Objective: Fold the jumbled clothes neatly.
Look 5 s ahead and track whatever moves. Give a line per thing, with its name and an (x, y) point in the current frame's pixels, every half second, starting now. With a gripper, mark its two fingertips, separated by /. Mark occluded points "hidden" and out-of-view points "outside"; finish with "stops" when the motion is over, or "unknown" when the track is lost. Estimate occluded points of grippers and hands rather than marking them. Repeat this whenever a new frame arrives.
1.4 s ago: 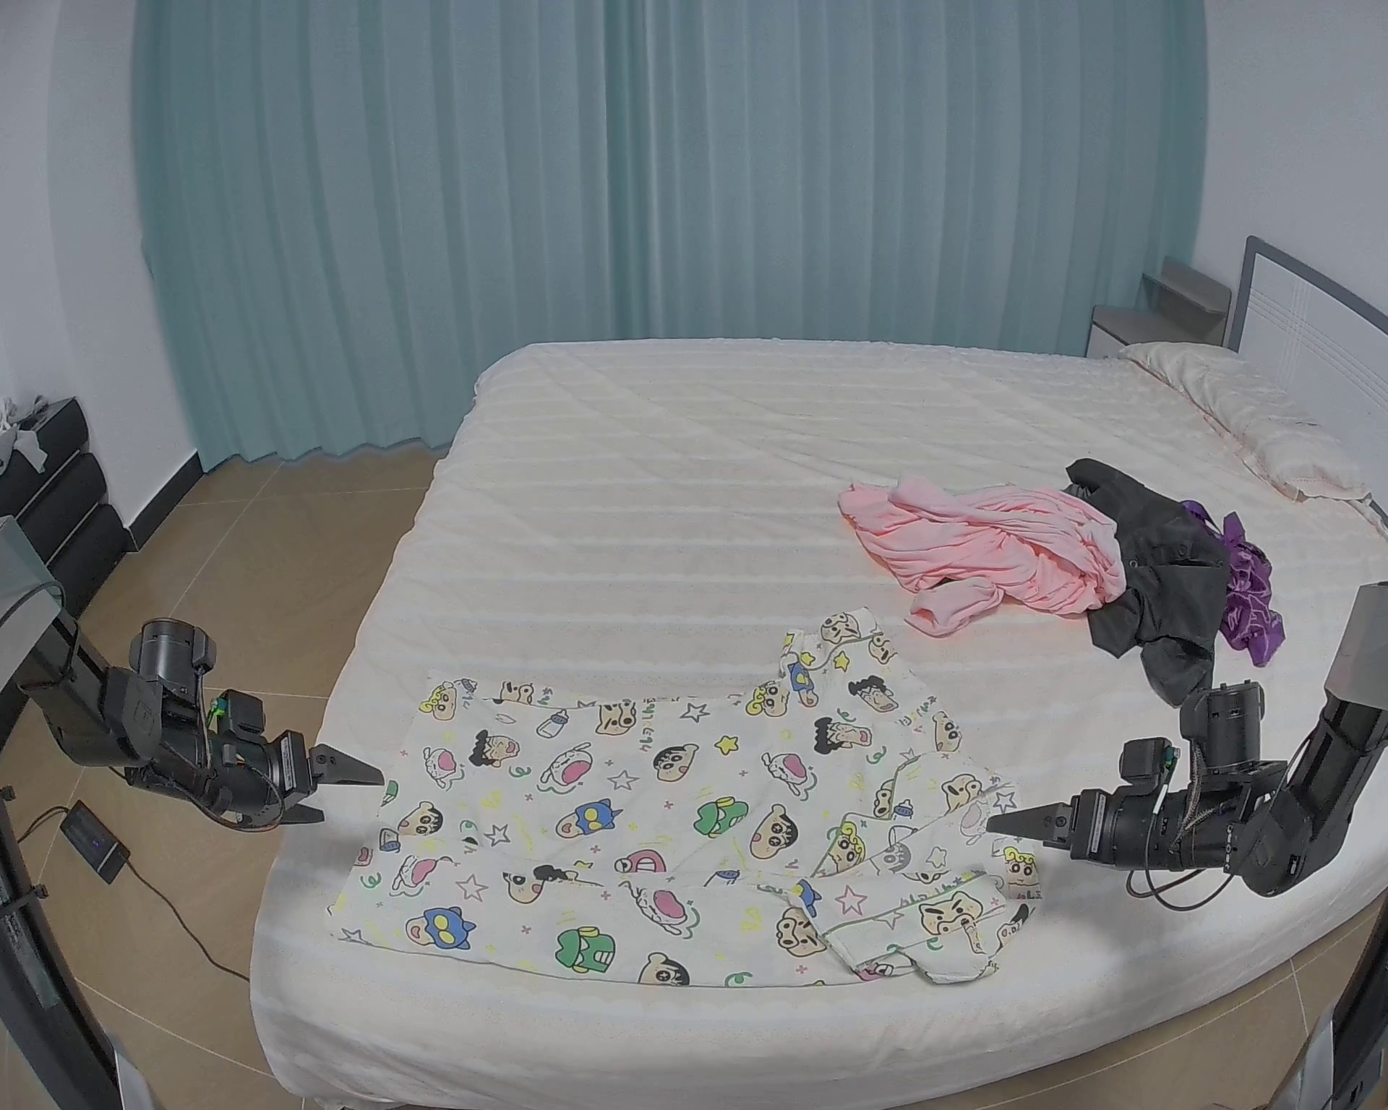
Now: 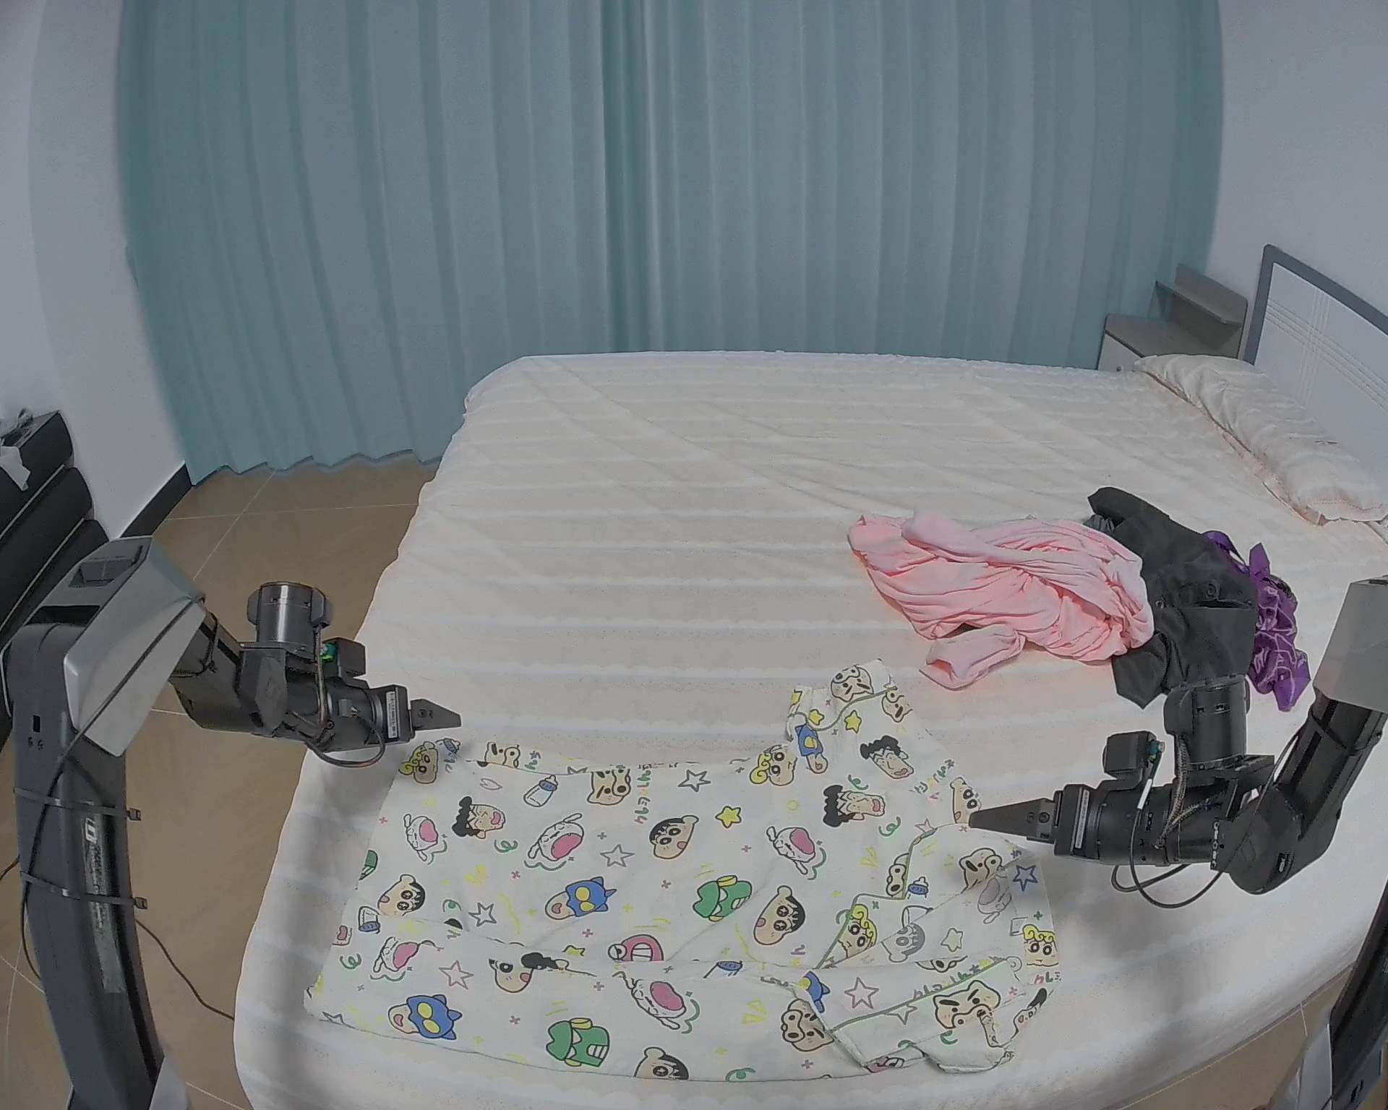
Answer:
robot's left gripper: (394, 734)/(461, 724) (420, 746)/(470, 739) (436, 736)/(439, 735) (432, 732)/(435, 732) (434, 733)/(437, 732) (426, 726)/(430, 725) (418, 714)/(422, 713) (409, 706)/(413, 705) (406, 696)/(410, 695) (402, 711)/(406, 710) (386, 764)/(391, 764)
robot's right gripper: (972, 817)/(1028, 831) (951, 761)/(1006, 782) (899, 719)/(967, 741) (859, 704)/(927, 729) (880, 719)/(882, 720) (903, 713)/(905, 714) (911, 711)/(913, 712) (920, 691)/(922, 692) (927, 681)/(928, 682) (931, 696)/(933, 697) (952, 772)/(954, 772)

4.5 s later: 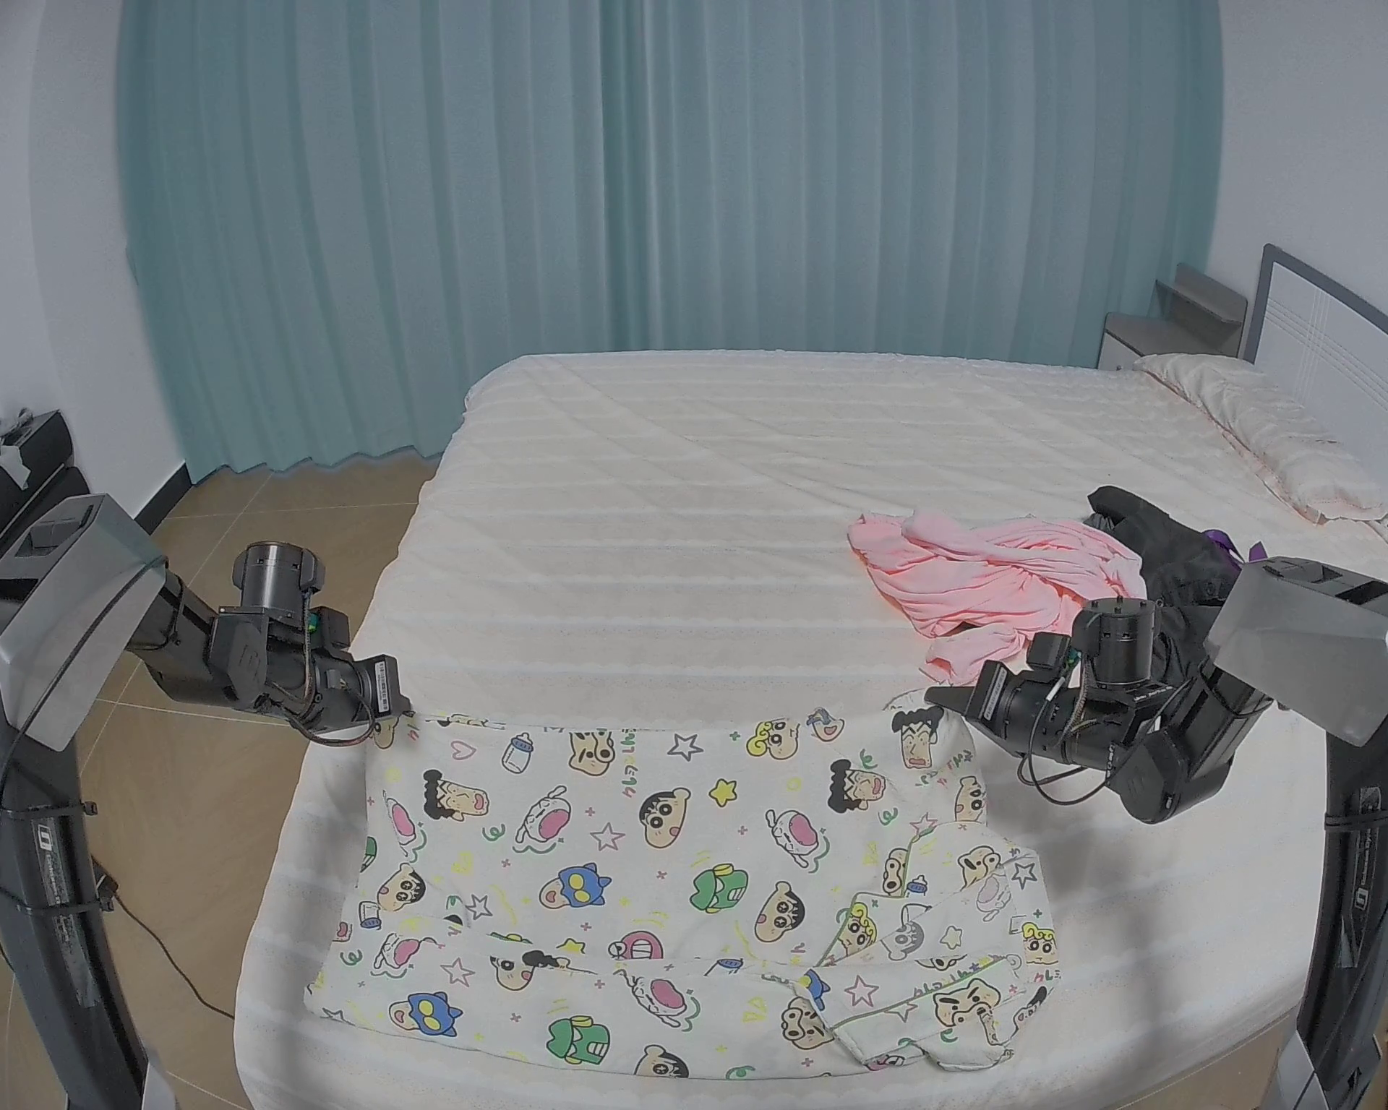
white cartoon-print shirt: (677, 893) (681, 924) (685, 954) stops
robot's left gripper: (402, 711)/(406, 710) (386, 764)/(391, 764) (375, 866)/(379, 867) (350, 900)/(423, 917) (335, 895)/(403, 889) (308, 892)/(365, 869) stops
robot's right gripper: (931, 696)/(933, 697) (952, 772)/(954, 772) (967, 881)/(969, 881) (943, 930)/(991, 926) (939, 928)/(1000, 925) (944, 924)/(948, 924) (959, 938)/(982, 940) (964, 851)/(1025, 863) (938, 827)/(998, 839) (965, 848)/(967, 849) (959, 835)/(990, 842)

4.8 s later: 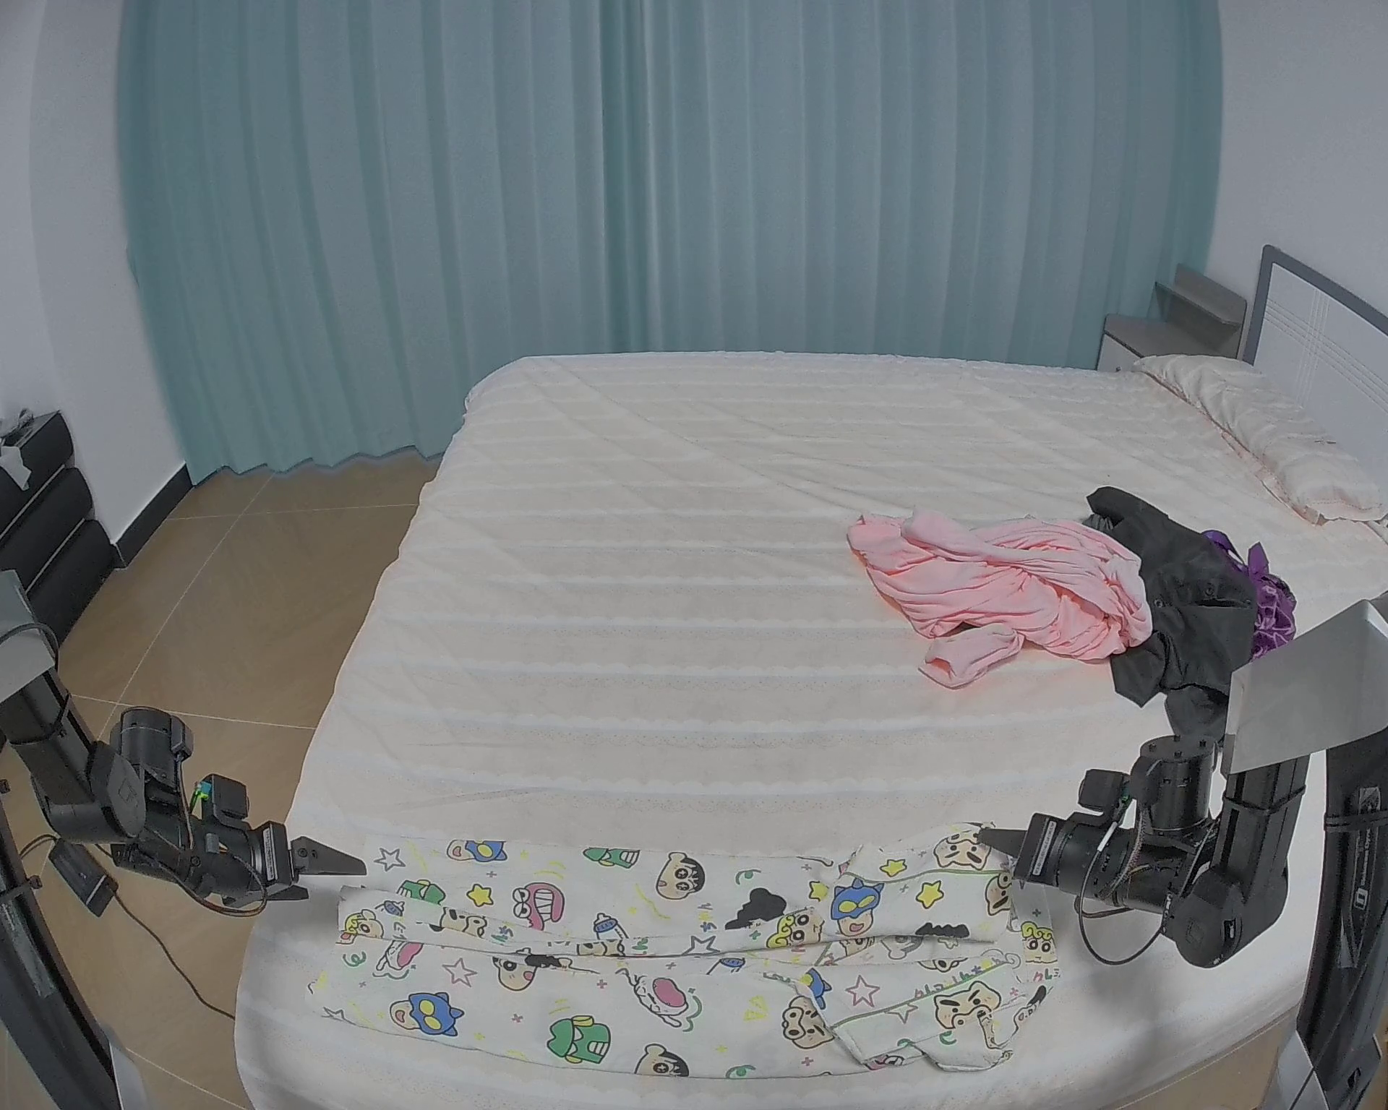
robot's left gripper: (307, 894)/(363, 871) (307, 894)/(363, 871) (307, 891)/(363, 869) (309, 894)/(364, 873) (309, 894)/(365, 874) (309, 894)/(365, 874) (309, 887)/(365, 866) (336, 867)/(399, 841) (368, 897)/(379, 894) (372, 854)/(376, 853) (341, 873)/(378, 869)
robot's right gripper: (982, 833)/(985, 834) (943, 794)/(1003, 812) (812, 779)/(890, 791) (791, 831)/(874, 833) (833, 855)/(849, 854) (824, 826)/(829, 826) (803, 803)/(889, 808) (927, 808)/(1000, 832) (973, 830)/(1034, 867) (973, 847)/(1033, 884) (973, 854)/(1032, 890)

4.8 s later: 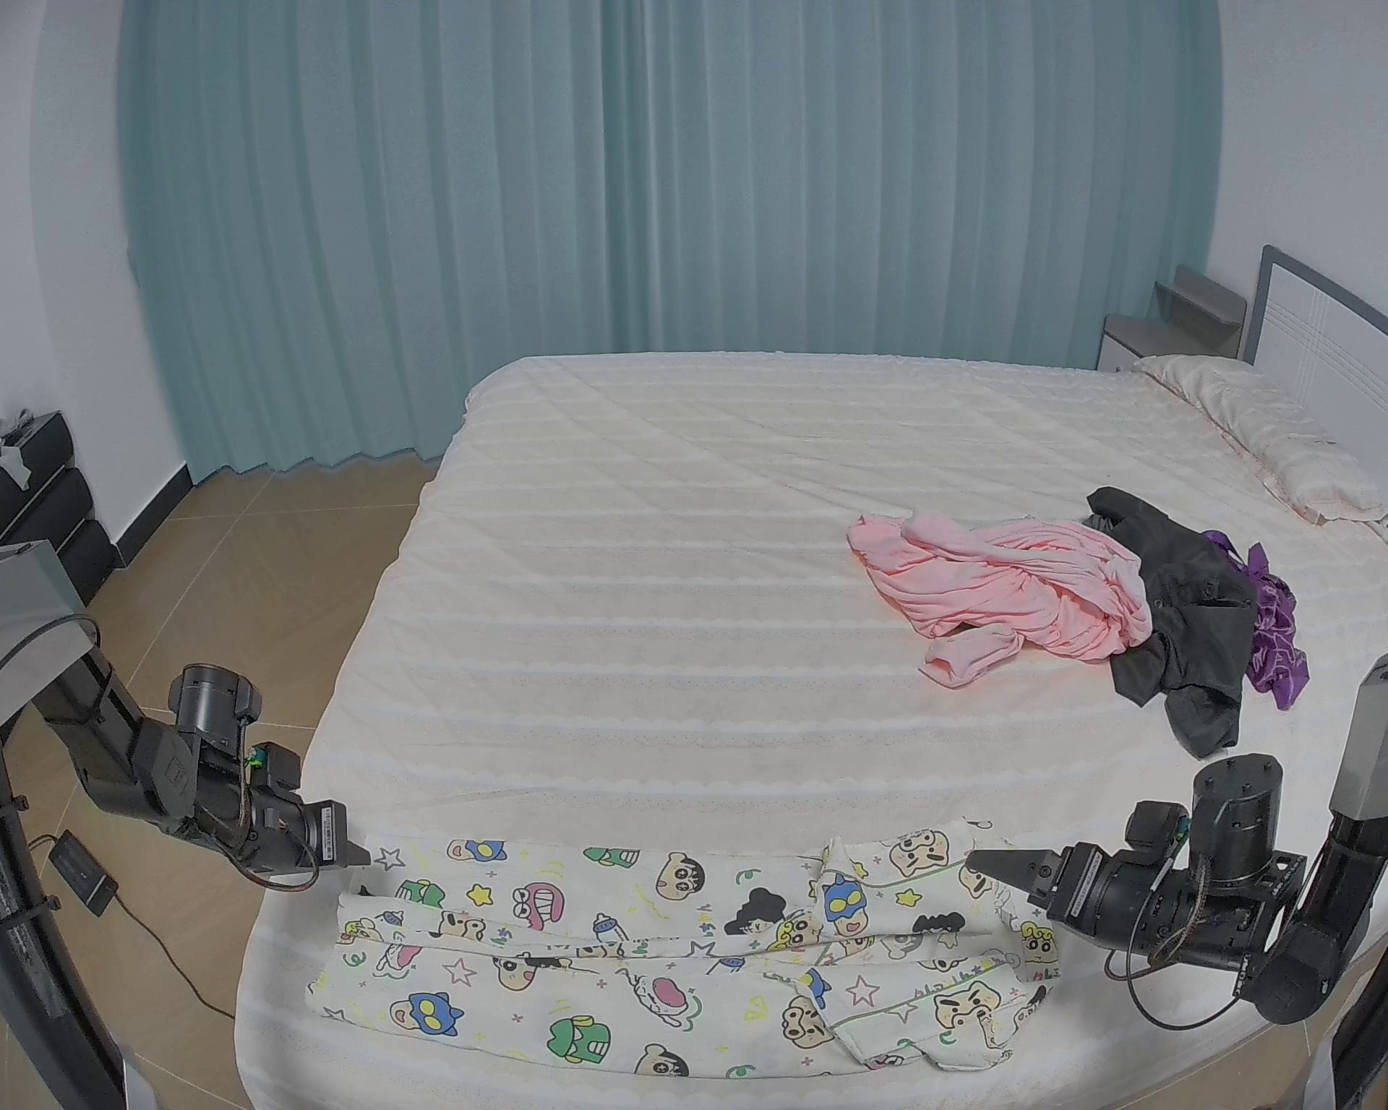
robot's left gripper: (363, 861)/(366, 860) (325, 888)/(399, 884) (358, 900)/(396, 902) (366, 866)/(370, 866) (370, 800)/(372, 801) (369, 786)/(372, 786) (370, 779)/(373, 779) (380, 738)/(382, 738) (372, 732)/(375, 732) (343, 832)/(345, 832) (342, 866)/(361, 868)
robot's right gripper: (973, 858)/(1033, 894) (973, 854)/(1031, 891) (974, 852)/(1031, 892) (974, 853)/(1031, 893) (982, 857)/(1039, 900) (940, 879)/(1006, 908) (943, 876)/(955, 880) (965, 842)/(968, 844) (960, 852)/(963, 853) (961, 874)/(965, 875) (964, 899)/(973, 902)

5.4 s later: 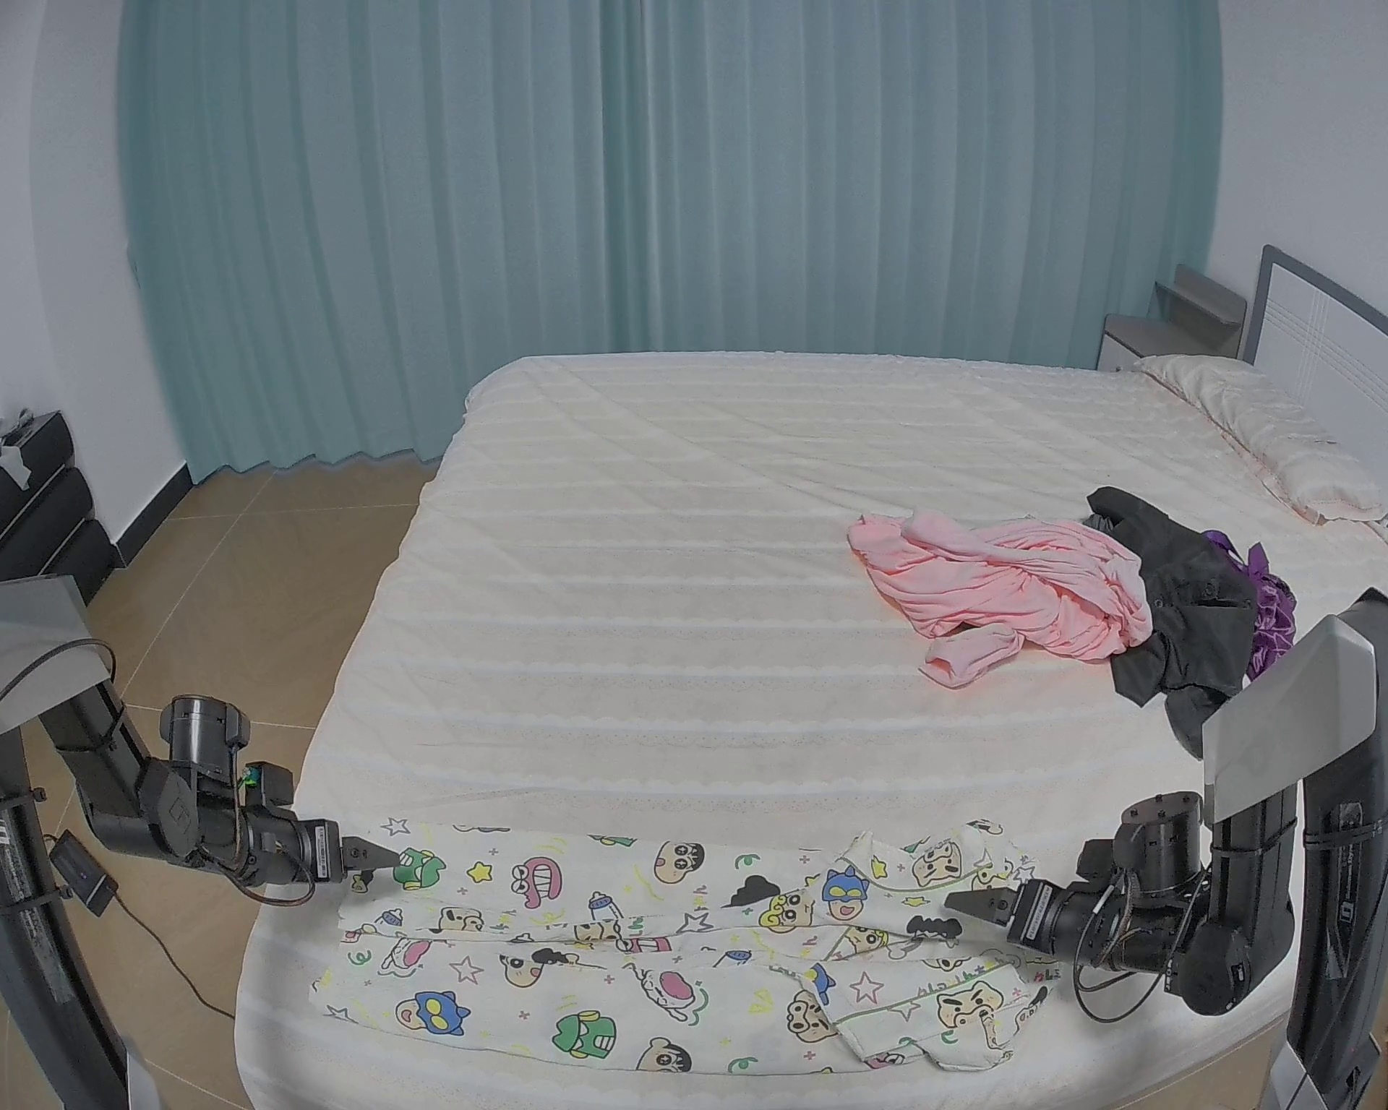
white cartoon-print shirt: (685, 947) (685, 947) (684, 947) (657, 940) (593, 924) (539, 913) (590, 927) (638, 935) (662, 935) (671, 936) (676, 937)
robot's left gripper: (324, 868)/(396, 865) (340, 901)/(419, 916) (375, 915)/(386, 918) (336, 879)/(341, 879) (227, 798)/(231, 798) (217, 774)/(222, 773) (416, 819)/(423, 820) (666, 883)/(674, 883) (758, 857)/(767, 857) (726, 844)/(861, 831) (596, 933)/(728, 913)
robot's right gripper: (952, 901)/(1016, 928) (976, 880)/(1031, 920) (984, 866)/(1037, 910) (1003, 848)/(1051, 898) (1010, 841)/(1057, 894) (1012, 840)/(1058, 893) (1012, 837)/(1058, 890) (1010, 838)/(1056, 890) (1008, 839)/(1054, 891) (1007, 840)/(1053, 891) (997, 844)/(1045, 893)

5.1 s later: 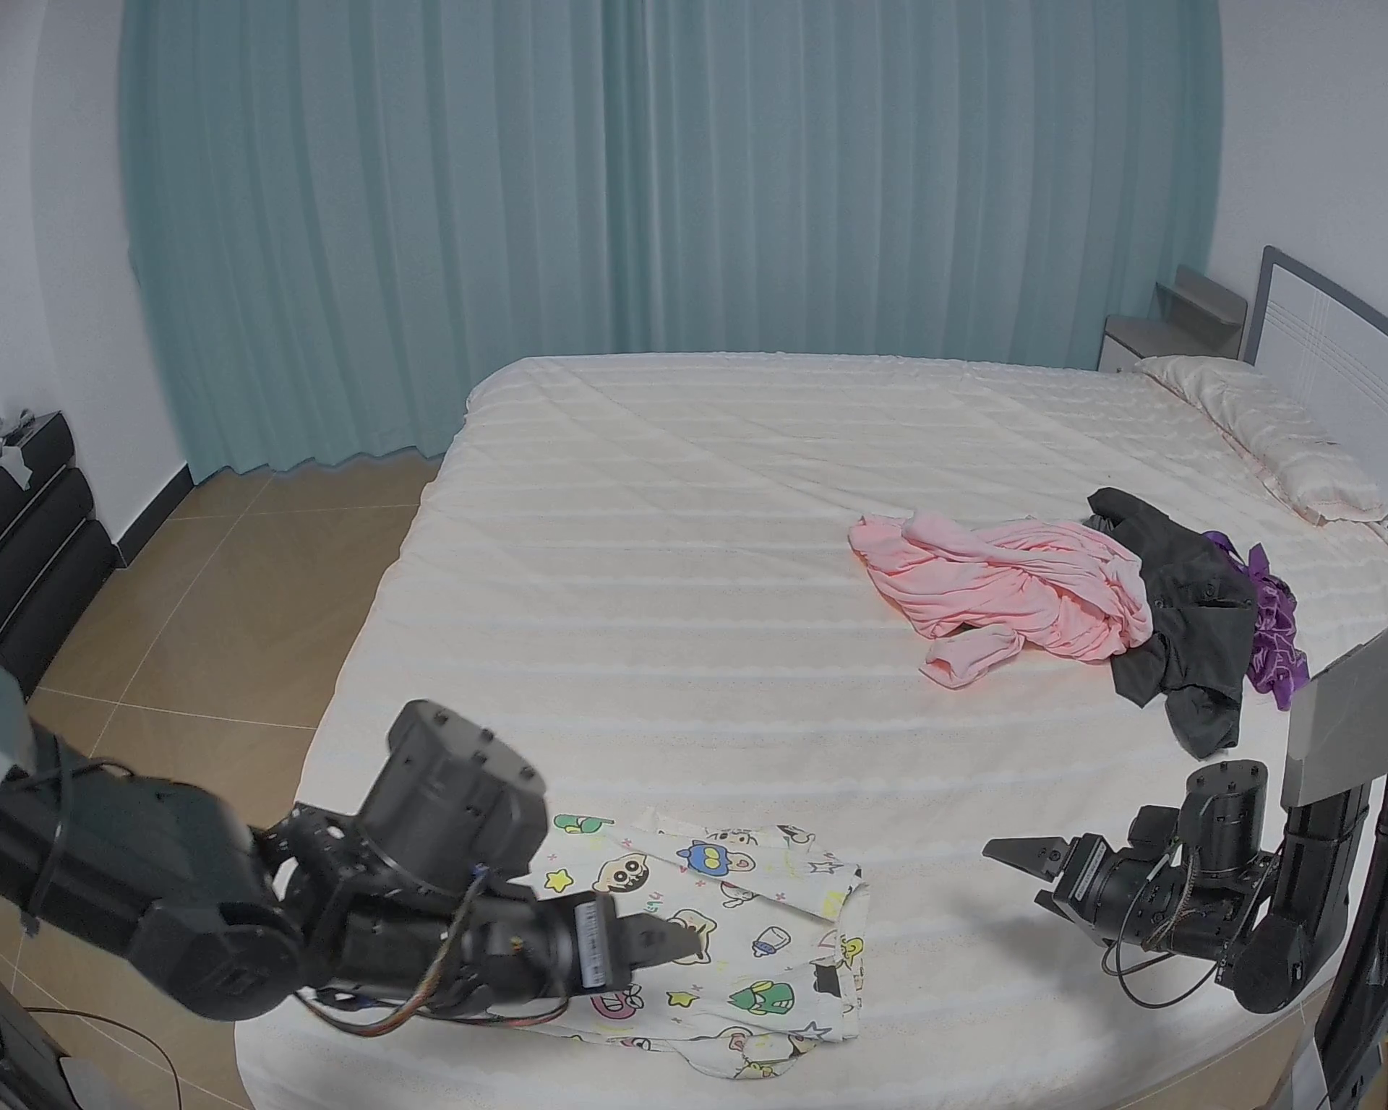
white cartoon-print shirt: (677, 937) (705, 915) (696, 904) (720, 906) (750, 906) stops
robot's left gripper: (553, 975)/(679, 955) (450, 1038)/(547, 1010) (442, 1054)/(531, 1038) (445, 1058)/(529, 1042) (451, 1054)/(534, 1035) (446, 1049)/(528, 1026) stops
robot's right gripper: (988, 848)/(1037, 896) (937, 862)/(996, 900) (905, 832)/(964, 870) (838, 815)/(904, 852) (785, 856)/(858, 886) (797, 814)/(875, 848) (842, 741)/(912, 782) (889, 824)/(963, 861) (849, 933)/(934, 952) (881, 961)/(909, 965) (925, 980)/(929, 980)

